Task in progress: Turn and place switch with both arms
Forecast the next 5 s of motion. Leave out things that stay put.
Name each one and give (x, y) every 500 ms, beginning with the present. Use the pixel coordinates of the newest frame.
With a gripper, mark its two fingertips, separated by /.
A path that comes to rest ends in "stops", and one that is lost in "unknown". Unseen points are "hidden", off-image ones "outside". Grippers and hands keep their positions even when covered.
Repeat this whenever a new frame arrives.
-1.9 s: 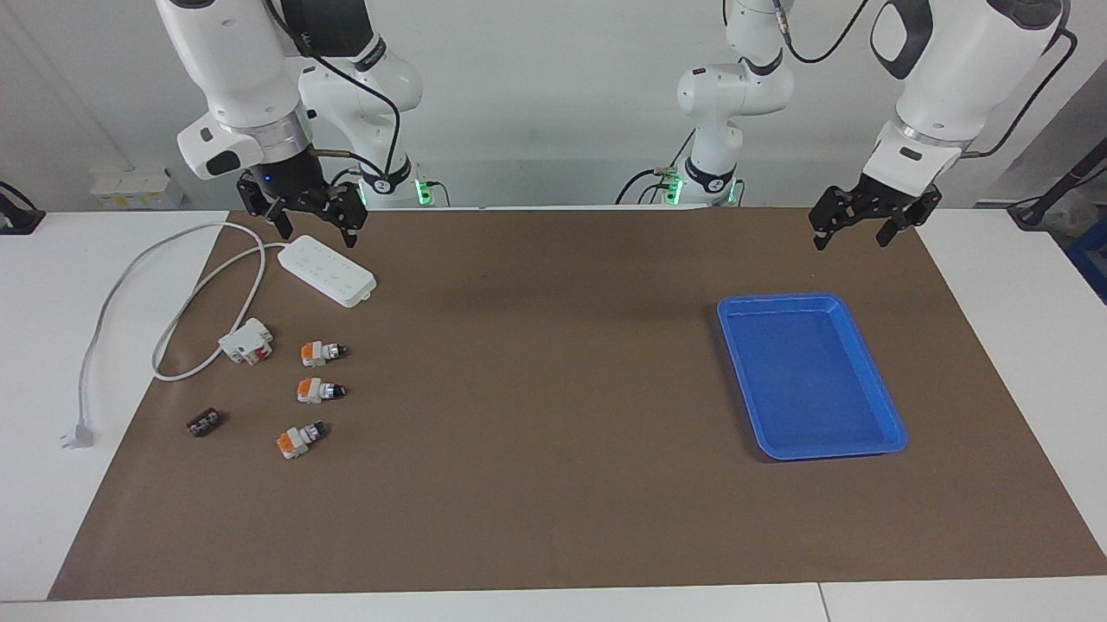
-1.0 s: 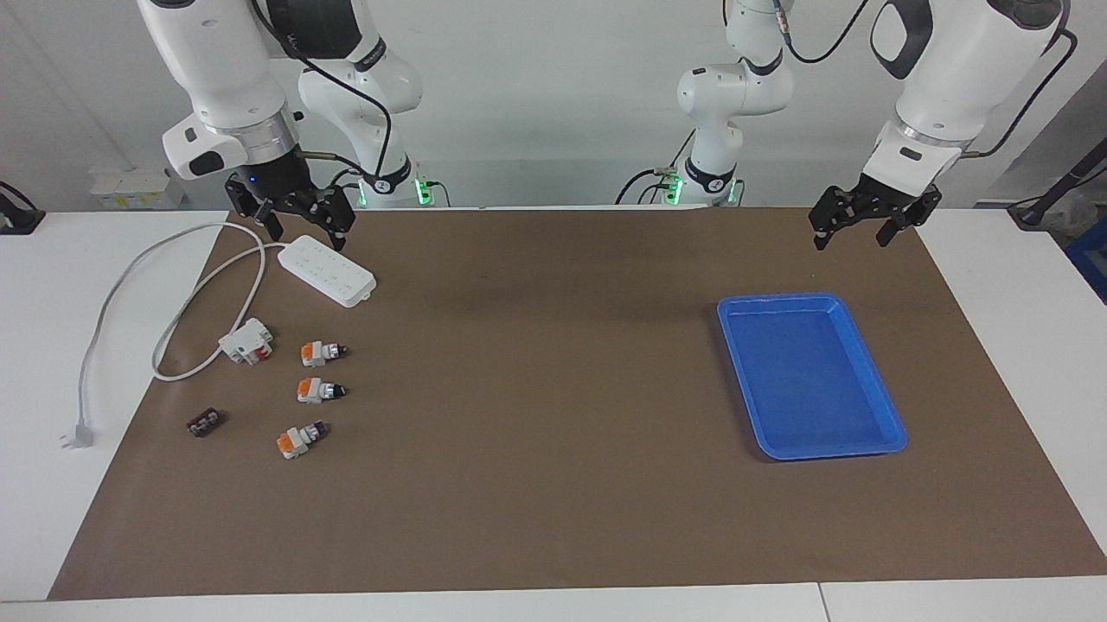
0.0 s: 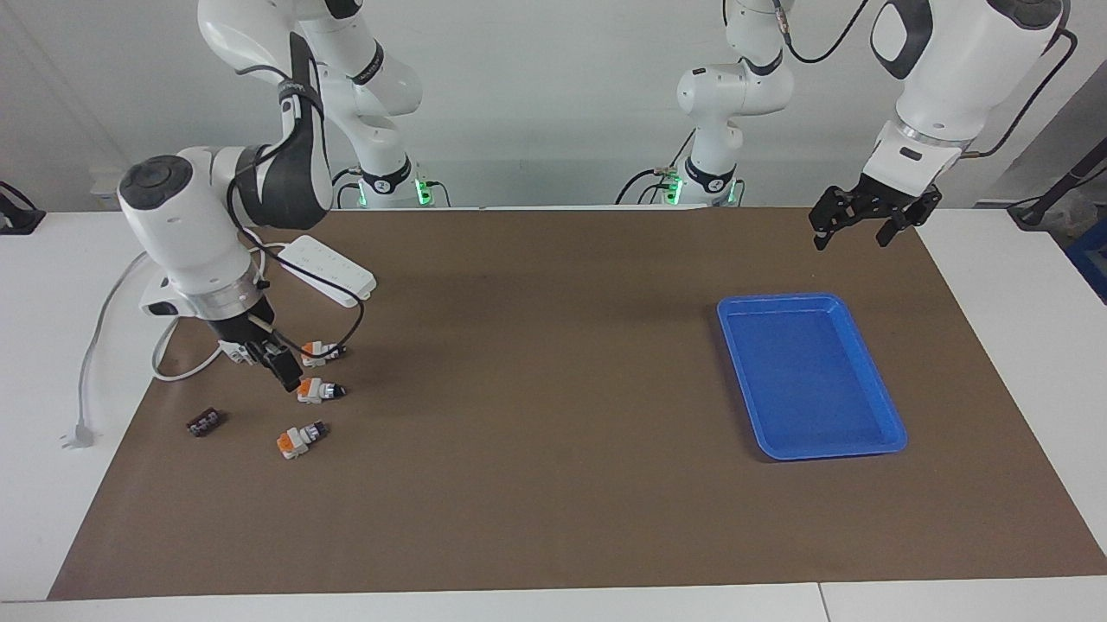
orange and white switch with black knob: (299, 441) (299, 441) (299, 441) (302, 439) (312, 428) (401, 376) (508, 320) (563, 273) (593, 247) (618, 243) (624, 242)
robot's left gripper: (823, 244)/(881, 241) (823, 244)/(881, 241) (823, 244)/(881, 241) (823, 244)/(881, 241) (822, 244)/(881, 241) (822, 245)/(880, 242) (780, 252)/(830, 256) (706, 249)/(738, 264) (640, 221)/(658, 237) (630, 216)/(643, 229) (636, 220)/(647, 228)
robot's right gripper: (261, 359)/(293, 387) (270, 397)/(293, 429) (281, 424)/(302, 456) (286, 436)/(301, 463) (295, 437)/(304, 453) (386, 380)/(395, 396) (499, 327)/(507, 343) (557, 272)/(565, 288) (584, 252)/(587, 270) (620, 247)/(623, 265) (621, 246)/(624, 265)

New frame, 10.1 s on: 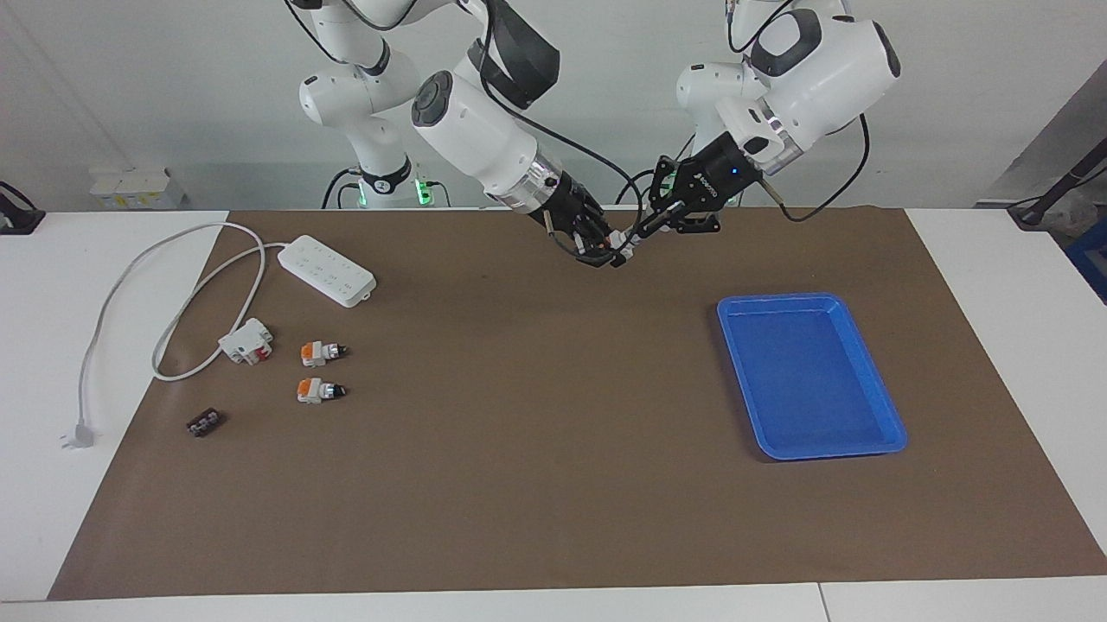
orange and white switch with black knob: (621, 242) (628, 245) (683, 270) (777, 282) (818, 305) (819, 317) (804, 315) stops
robot's left gripper: (639, 227)/(643, 232) (641, 227)/(645, 231) (698, 254)/(703, 257) (792, 271)/(798, 272) (835, 291)/(840, 291) (845, 306)/(853, 306) (857, 305)/(892, 305) (837, 282)/(875, 283) (809, 244)/(851, 246) (795, 216)/(841, 217) (791, 216)/(849, 216)
robot's right gripper: (618, 245)/(622, 263) (619, 243)/(623, 264) (608, 236)/(617, 271) (560, 243)/(575, 273) (496, 268)/(526, 286) (391, 299)/(441, 307) (315, 275)/(373, 279) (272, 247)/(332, 257) (278, 241)/(338, 251) (269, 241)/(330, 249) (261, 242)/(321, 248)

